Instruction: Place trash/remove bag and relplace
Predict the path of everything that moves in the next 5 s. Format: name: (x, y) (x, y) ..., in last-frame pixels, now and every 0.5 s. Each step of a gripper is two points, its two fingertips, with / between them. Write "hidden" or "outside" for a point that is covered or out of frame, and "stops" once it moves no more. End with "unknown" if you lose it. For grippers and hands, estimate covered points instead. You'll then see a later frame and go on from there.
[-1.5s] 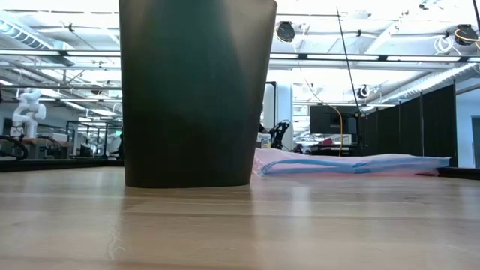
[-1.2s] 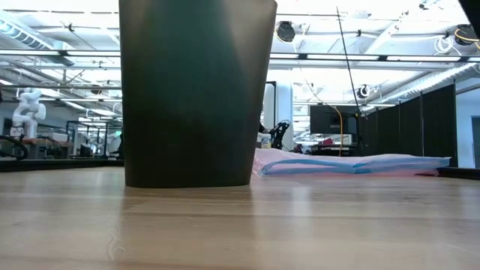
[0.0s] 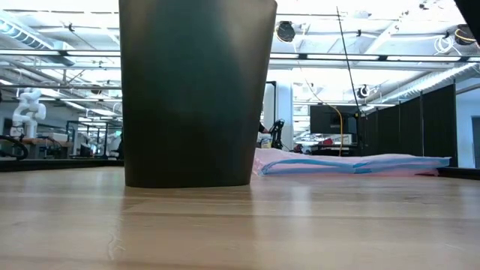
black trash bin: (193, 89) (193, 89) (193, 89) (193, 89) (193, 89) (167, 88) (100, 87) (66, 88) (50, 89) (54, 89) (54, 89)
right gripper: outside outside (251, 26)/(257, 29) (245, 28)/(249, 30) (238, 30)/(242, 32) (213, 33)/(216, 34) (161, 36)/(164, 38) (138, 28)/(141, 29) (124, 22)/(127, 24) outside outside

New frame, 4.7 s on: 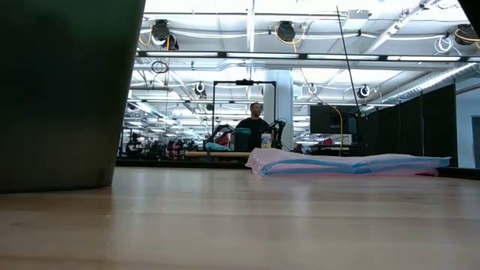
green trash bag: hidden hidden (211, 31) (159, 86) (165, 115) (163, 106) (163, 111) (153, 104) (152, 117) (150, 117) (147, 114)
right gripper: outside outside outside (179, 34)/(180, 36) (172, 63)/(173, 65) (172, 55)/(173, 57) (167, 60)/(169, 62) (164, 51)/(166, 53) (156, 69)/(157, 70) (146, 60)/(161, 72) (138, 44)/(152, 53)

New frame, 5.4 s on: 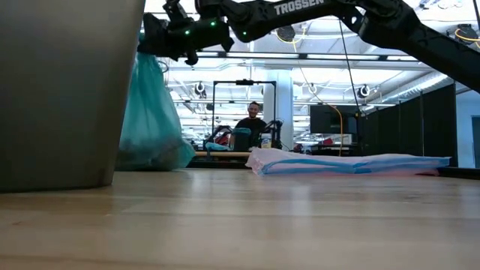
black trash bin: (54, 89) (54, 89) (51, 89) (43, 89) (36, 89) (32, 89) stops
green trash bag: (146, 114) (142, 114) (135, 113) (124, 110) (117, 109) (114, 107) (111, 106) (117, 108) (118, 103) (119, 101) (116, 104)
right gripper: (137, 49)/(139, 51) (134, 48)/(136, 50) (127, 40)/(129, 41) (113, 24)/(116, 25) (104, 17)/(106, 18) (99, 12)/(102, 13) (95, 5)/(97, 7) (98, 25)/(101, 27) (131, 45)/(133, 47) (147, 60)/(149, 62) (146, 63)/(148, 66)

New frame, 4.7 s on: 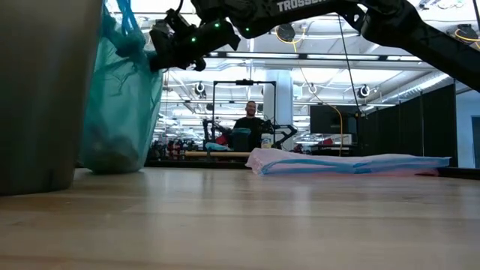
green trash bag: (119, 101) (115, 105) (114, 107) (115, 112) (113, 107) (112, 102) (113, 100) stops
right gripper: (149, 65)/(151, 67) (145, 63)/(148, 66) (144, 66)/(147, 68) (146, 69)/(148, 71) (161, 54)/(164, 58) (151, 52)/(158, 59) (129, 50)/(142, 61) (126, 52)/(137, 61) (136, 76)/(139, 78) (142, 72)/(144, 74) (140, 55)/(142, 57)
left gripper: outside outside (131, 11)/(126, 15) (119, 42)/(116, 50) (116, 29)/(114, 32) (119, 13)/(117, 16) (120, 10)/(118, 13) outside outside outside outside

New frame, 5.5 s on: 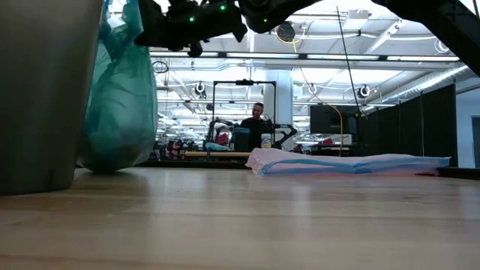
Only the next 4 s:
green trash bag: (117, 94) (125, 90) (126, 90) (126, 90) (124, 94) (121, 93) (122, 92) (130, 89) (151, 79)
right gripper: (134, 40)/(137, 43) (139, 46)/(153, 72) (149, 42)/(155, 62) (155, 30)/(163, 36) (133, 16)/(147, 27) (117, 22)/(131, 31) (131, 57)/(143, 64) (139, 57)/(149, 62) (158, 23)/(162, 25)

